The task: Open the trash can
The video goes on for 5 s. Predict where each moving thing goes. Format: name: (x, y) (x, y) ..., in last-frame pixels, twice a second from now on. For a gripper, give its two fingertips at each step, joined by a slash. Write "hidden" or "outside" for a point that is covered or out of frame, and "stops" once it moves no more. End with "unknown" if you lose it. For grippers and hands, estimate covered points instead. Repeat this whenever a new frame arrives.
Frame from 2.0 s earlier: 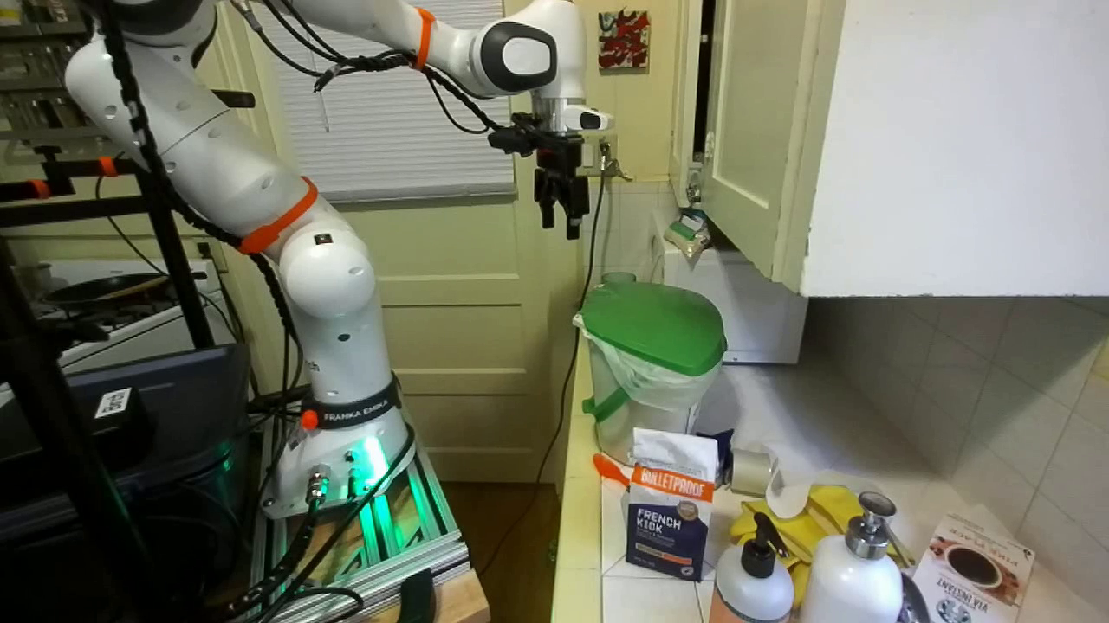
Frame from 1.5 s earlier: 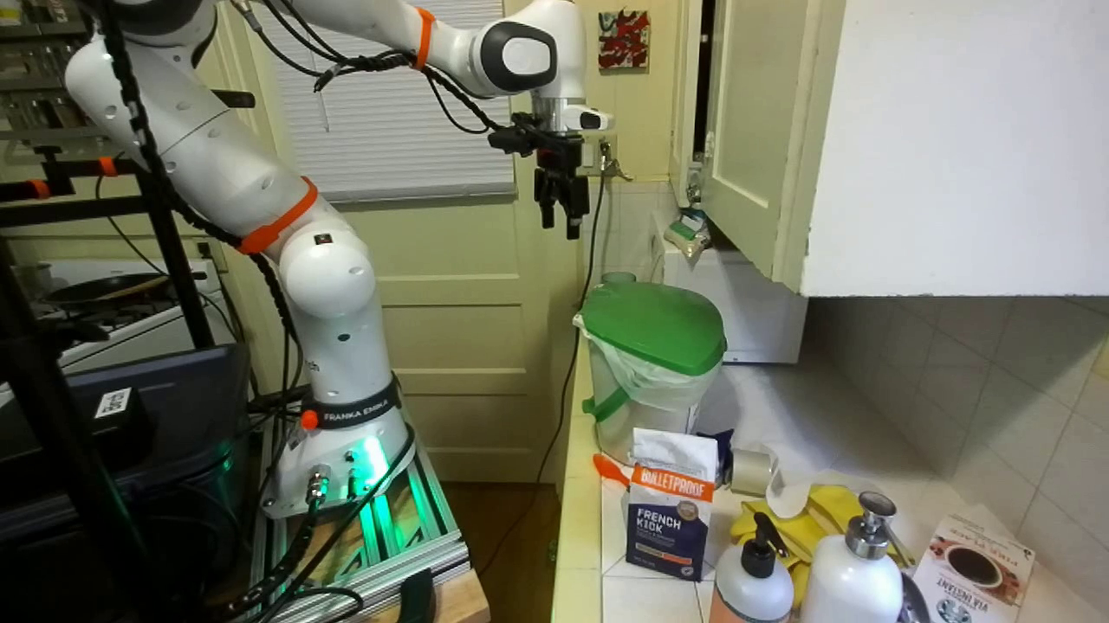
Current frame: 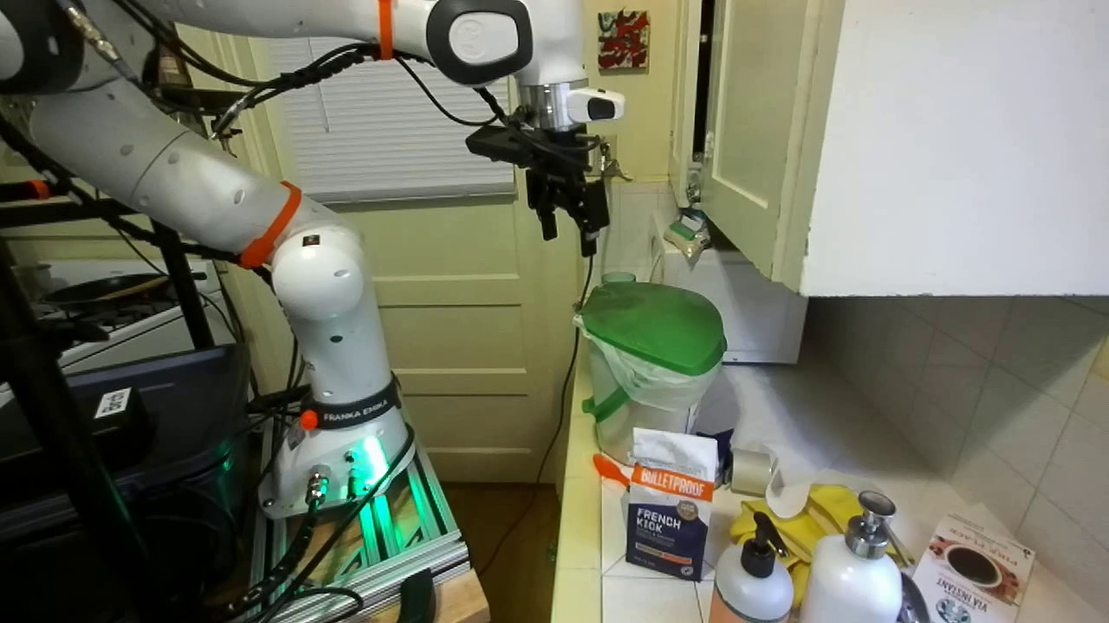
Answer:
gripper: (590, 256)/(553, 242) (596, 290)/(554, 271) (601, 307)/(558, 285) (600, 331)/(556, 303) (618, 365)/(565, 329) (652, 374)/(599, 335) (681, 380)/(629, 338) (697, 382)/(650, 339) (698, 379)/(654, 333) (692, 374)/(651, 325) (690, 366)/(649, 318)

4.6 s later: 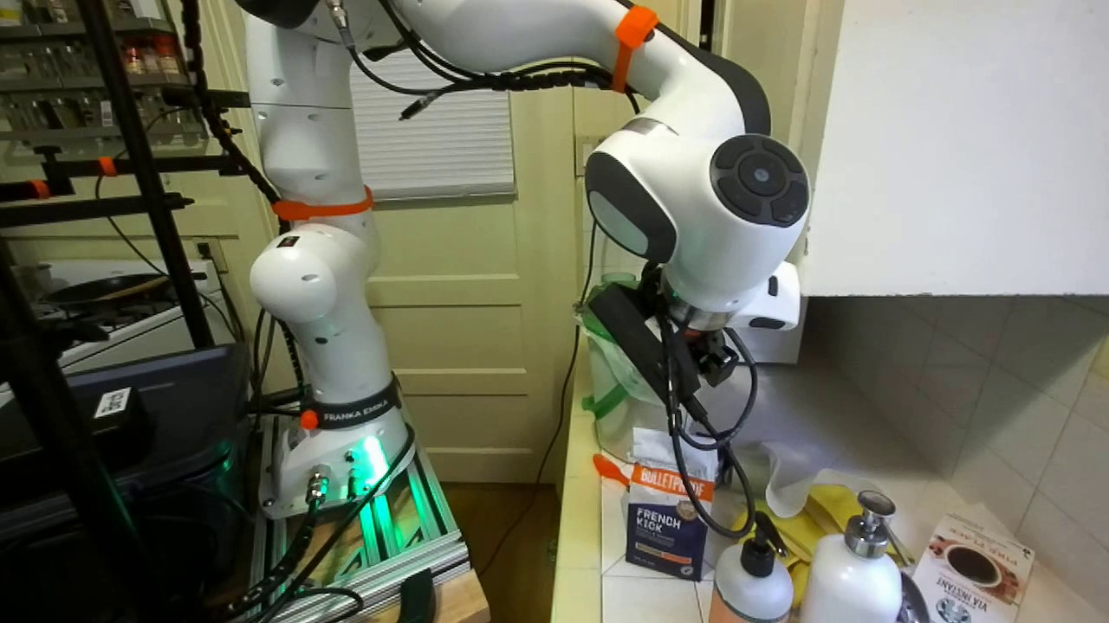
gripper: (692, 373)/(651, 324) (688, 363)/(647, 315) (688, 363)/(649, 315) (696, 352)/(654, 307) (701, 369)/(657, 324) (697, 373)/(655, 328) (695, 368)/(655, 322) (692, 362)/(655, 314) (690, 352)/(655, 304) (690, 337)/(655, 289) (687, 304)/(650, 257)

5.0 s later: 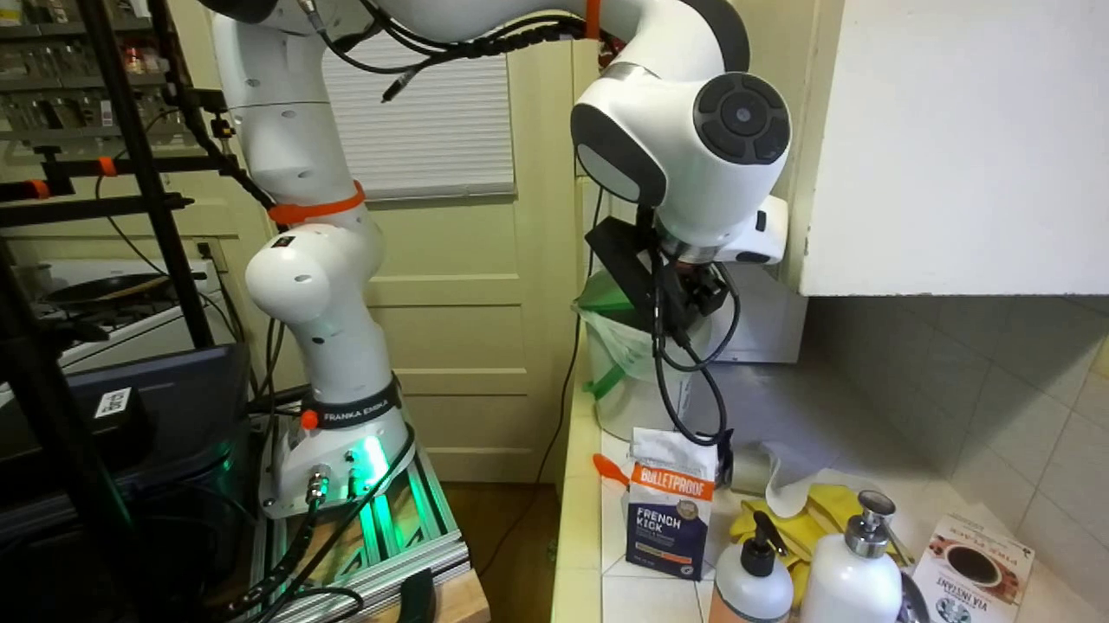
gripper: (687, 304)/(650, 257) (681, 287)/(644, 241) (650, 272)/(611, 228) (638, 249)/(594, 212) (623, 234)/(576, 203) (613, 226)/(565, 199) (614, 222)/(564, 196) (622, 203)/(572, 179) (619, 190)/(570, 164) (615, 178)/(568, 149) (619, 181)/(573, 150)

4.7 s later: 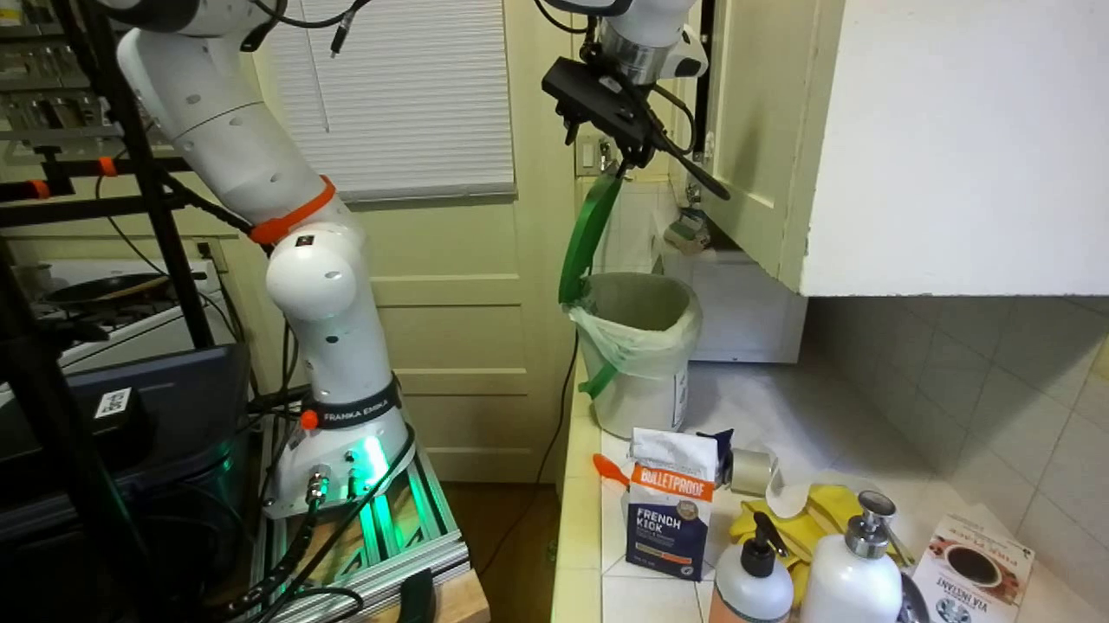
white trash can with green lid: (634, 334) (643, 335) (649, 338) (650, 344) stops
gripper: (617, 177)/(571, 147) (620, 179)/(575, 149) (622, 169)/(575, 141) (635, 171)/(587, 145) (631, 230)/(589, 202) (603, 307)/(557, 272) (618, 330)/(569, 296) (627, 355)/(579, 316) (653, 359)/(602, 322) (681, 356)/(631, 319) (690, 355)/(644, 315)

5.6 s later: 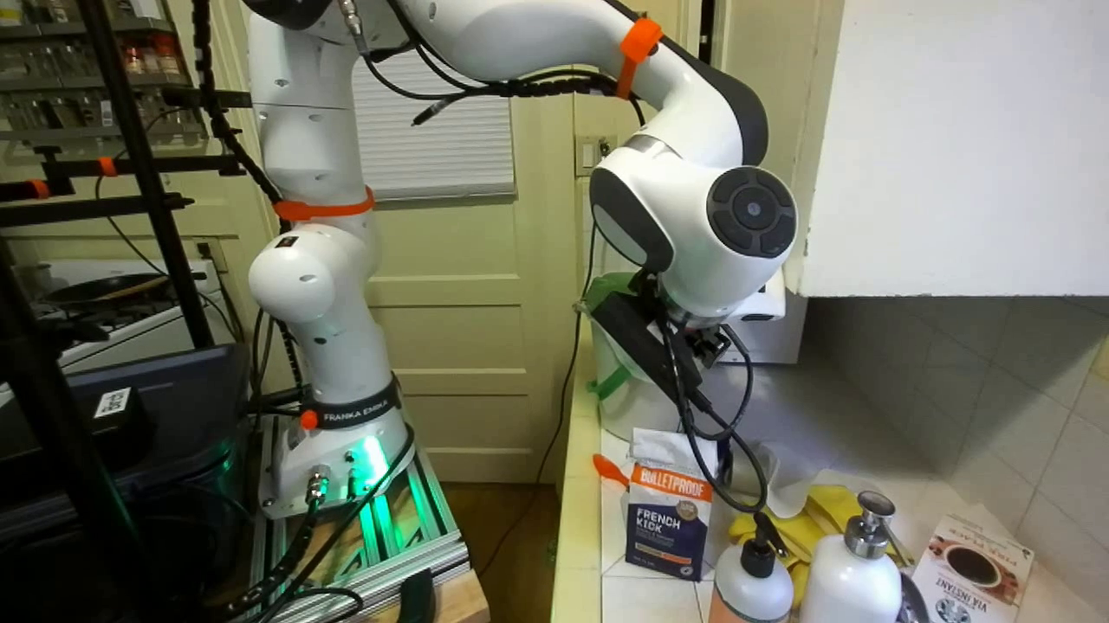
gripper: (685, 353)/(643, 310) (685, 352)/(644, 308) (687, 354)/(646, 310) (689, 356)/(647, 312) (691, 353)/(653, 307) (690, 356)/(654, 309) (691, 349)/(656, 302) (695, 326)/(658, 281) (687, 305)/(651, 261) (676, 292)/(639, 248) (671, 271)/(634, 227)

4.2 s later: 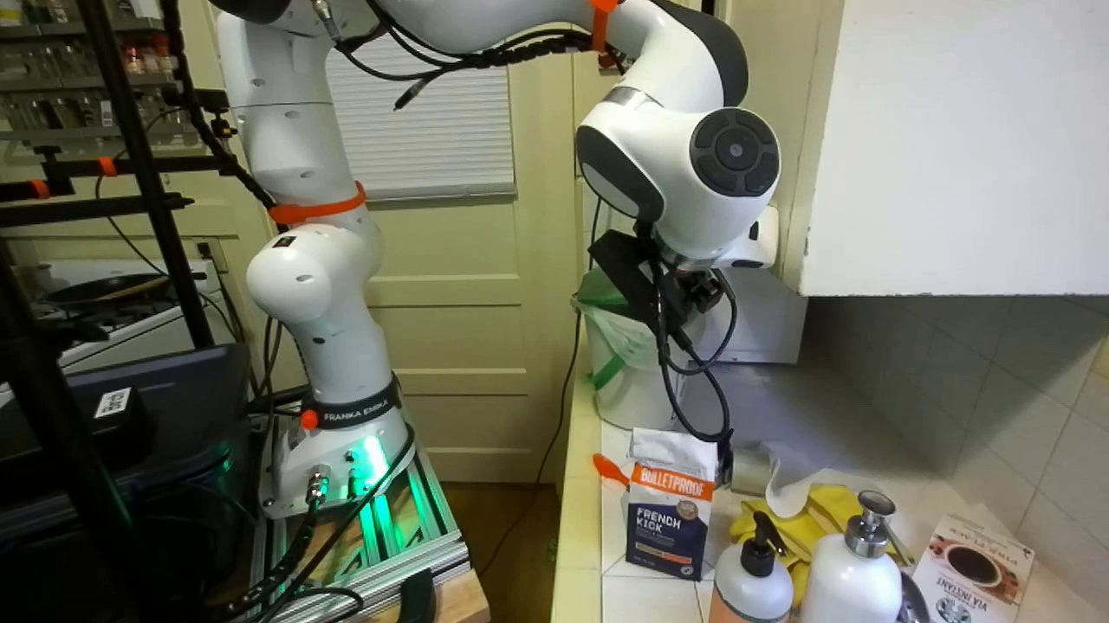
gripper: (684, 299)/(648, 255) (671, 285)/(634, 241) (664, 259)/(628, 214) (649, 232)/(614, 187) (622, 212)/(591, 164) (610, 205)/(581, 156) (605, 206)/(577, 158) (605, 196)/(578, 147) (601, 181)/(574, 133) (604, 171)/(575, 123) (617, 172)/(585, 128)

